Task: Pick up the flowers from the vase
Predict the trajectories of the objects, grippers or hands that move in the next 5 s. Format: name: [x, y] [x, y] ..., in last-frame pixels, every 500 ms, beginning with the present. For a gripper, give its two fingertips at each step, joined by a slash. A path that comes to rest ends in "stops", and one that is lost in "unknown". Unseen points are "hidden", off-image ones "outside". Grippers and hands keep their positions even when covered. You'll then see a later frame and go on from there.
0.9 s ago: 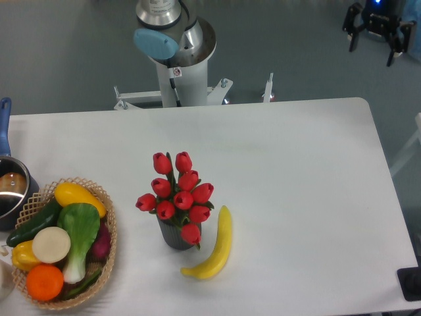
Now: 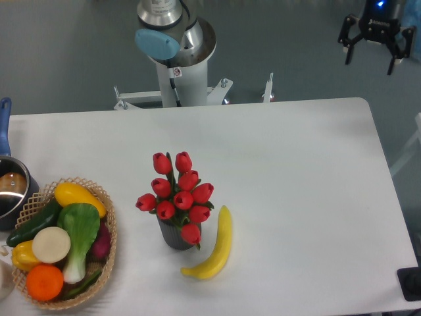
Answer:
gripper: [389, 72]/[349, 64] [385, 85]/[341, 79] [374, 112]/[330, 103] [318, 160]/[278, 142] [278, 176]/[242, 153] [240, 189]/[208, 162] [214, 197]/[186, 168] [207, 204]/[181, 174] [193, 213]/[168, 181] [188, 216]/[164, 184] [180, 219]/[158, 186]

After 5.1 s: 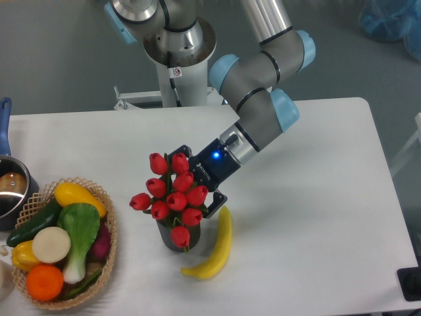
red tulip bouquet: [172, 199] [169, 198] [167, 196] [167, 192] [167, 177] [161, 155] [159, 138] [198, 127] [237, 117] [372, 99] [412, 84]
gripper: [180, 219]/[158, 186] [176, 217]/[157, 191] [173, 215]/[159, 195] [177, 212]/[165, 195] [176, 198]/[162, 181] [171, 180]/[155, 162] [167, 171]/[150, 152] [182, 165]/[163, 146] [228, 154]/[205, 137] [365, 128]/[338, 121] outside/[398, 93]

